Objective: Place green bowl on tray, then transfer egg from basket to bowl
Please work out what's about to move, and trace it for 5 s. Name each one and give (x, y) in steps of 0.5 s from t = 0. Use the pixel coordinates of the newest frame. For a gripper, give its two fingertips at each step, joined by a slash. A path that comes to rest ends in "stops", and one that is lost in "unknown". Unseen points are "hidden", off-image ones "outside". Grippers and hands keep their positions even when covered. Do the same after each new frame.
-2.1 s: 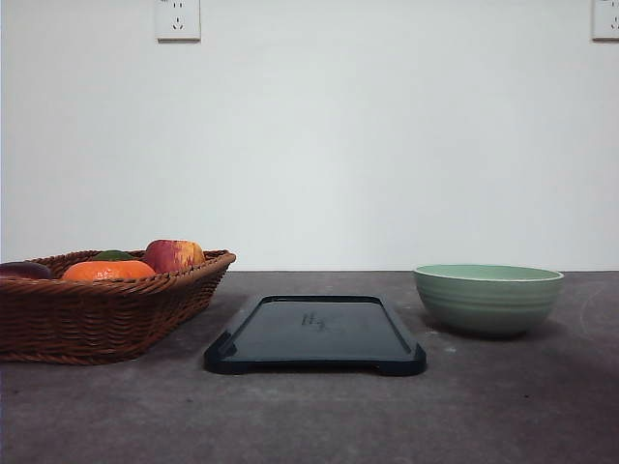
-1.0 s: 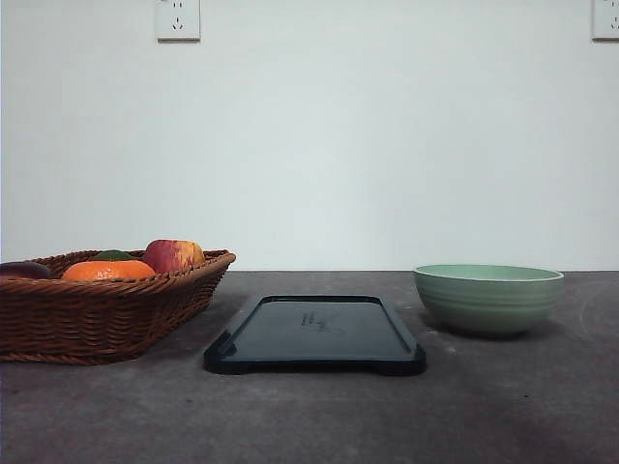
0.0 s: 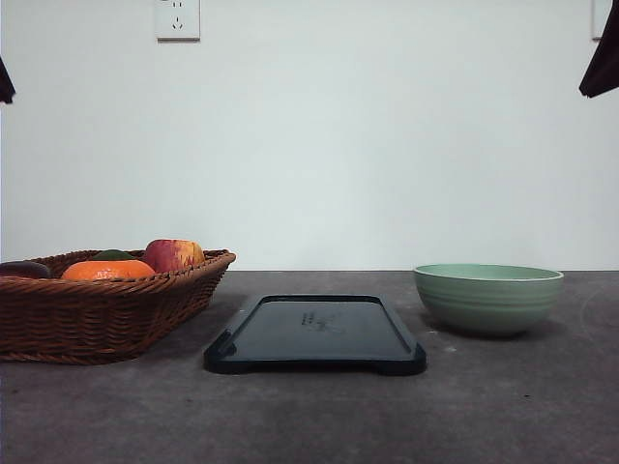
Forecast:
green bowl: (488, 300) (488, 300) (488, 300) (488, 300) (489, 300) (489, 290) (476, 223) (398, 209) (320, 244) (316, 275) (312, 292)
robot's left gripper: (17, 95)/(17, 95) (24, 102)/(58, 84) stops
robot's right gripper: (578, 93)/(579, 93) (568, 108)/(601, 122) (557, 142)/(591, 154) (538, 198)/(569, 203) (531, 260)/(561, 265) (549, 303)/(549, 303) (527, 219)/(527, 219) (434, 208)/(434, 208) (367, 245)/(367, 245) (363, 277)/(363, 277) (350, 285)/(368, 289)

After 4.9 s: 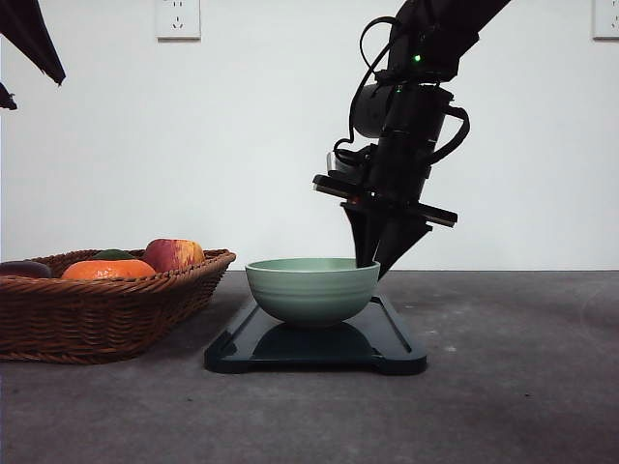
robot's left gripper: (27, 99)/(61, 82) (23, 103)/(57, 85) (24, 103)/(58, 85) (26, 102)/(60, 85) (54, 103)/(87, 83) (84, 170)/(118, 160) (85, 247)/(120, 243) (92, 260)/(131, 257) (91, 297)/(131, 295) (101, 301)/(121, 300) (108, 225)/(127, 223)
robot's right gripper: (352, 285)/(370, 289) (351, 245)/(369, 250) (365, 192)/(382, 198) (475, 235)/(495, 242) (564, 193)/(587, 200) (564, 182)/(588, 189) (566, 180)/(589, 187) (560, 174)/(583, 181) stops

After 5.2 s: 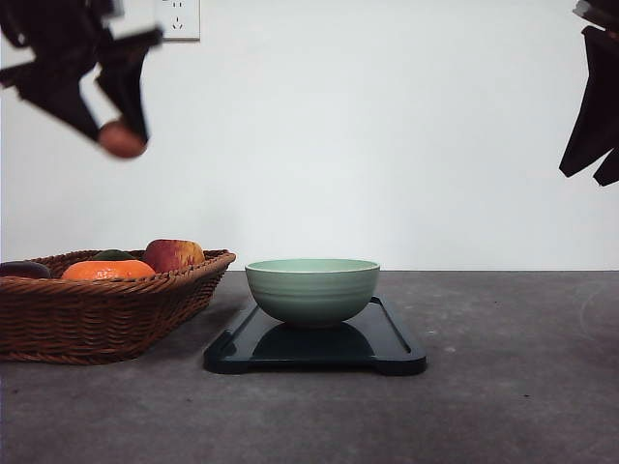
brown egg: (123, 138) (201, 121) (270, 144) (309, 232) (310, 258) (311, 263) (310, 269) (309, 276) hidden hidden hidden
robot's left gripper: (109, 196)/(129, 193) (183, 105)/(200, 95) (270, 123)/(287, 113) (311, 216)/(329, 209) (318, 264)/(336, 259) (309, 269)/(328, 265) (314, 271)/(332, 268) (310, 286)/(328, 284) (306, 289)/(337, 285) (305, 226)/(336, 218) (216, 179)/(249, 166)
robot's right gripper: (560, 174)/(584, 181) (559, 172)/(583, 180) (560, 173)/(583, 181) (566, 180)/(590, 187) (566, 181)/(591, 188) (566, 181)/(591, 188) (566, 181)/(591, 188) (566, 181)/(591, 188) (568, 182)/(592, 189) (571, 186)/(596, 193) (574, 188)/(599, 196)

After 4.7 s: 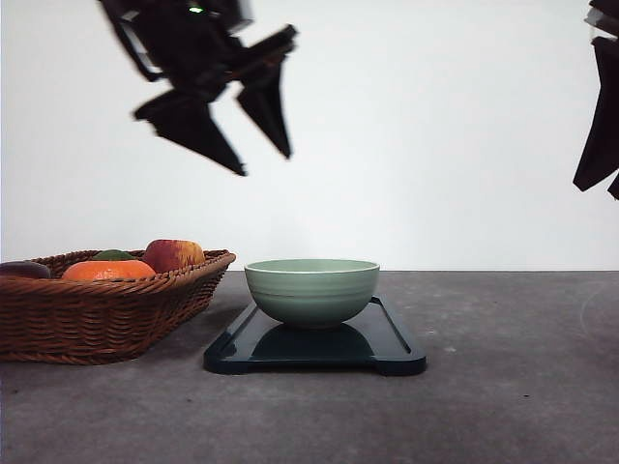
robot's left gripper: (264, 169)/(296, 157) (84, 197)/(122, 182) outside/(23, 179) outside outside outside outside stops
robot's right gripper: (573, 188)/(598, 195) (573, 188)/(598, 195) (575, 190)/(599, 197) (586, 192)/(588, 193) (576, 182)/(578, 183) (576, 182)/(578, 182) (576, 182)/(578, 182) (597, 133)/(599, 133) outside outside outside

